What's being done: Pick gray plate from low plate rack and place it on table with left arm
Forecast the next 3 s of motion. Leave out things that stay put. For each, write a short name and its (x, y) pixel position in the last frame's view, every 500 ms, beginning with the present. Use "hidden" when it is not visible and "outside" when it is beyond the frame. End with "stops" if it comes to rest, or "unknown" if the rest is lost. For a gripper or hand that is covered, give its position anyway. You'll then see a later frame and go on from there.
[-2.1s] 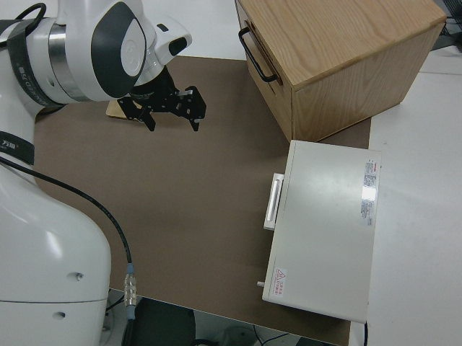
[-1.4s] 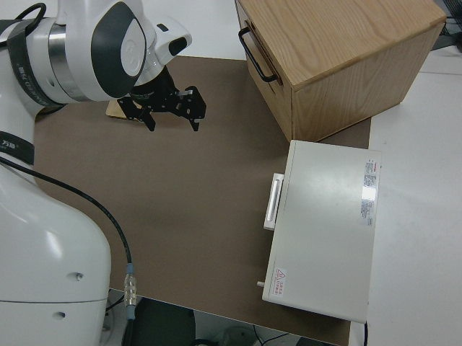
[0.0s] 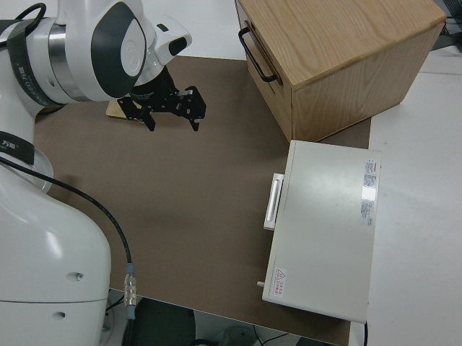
gray plate: (35, 172) (41, 179) (44, 183) (47, 186) stops

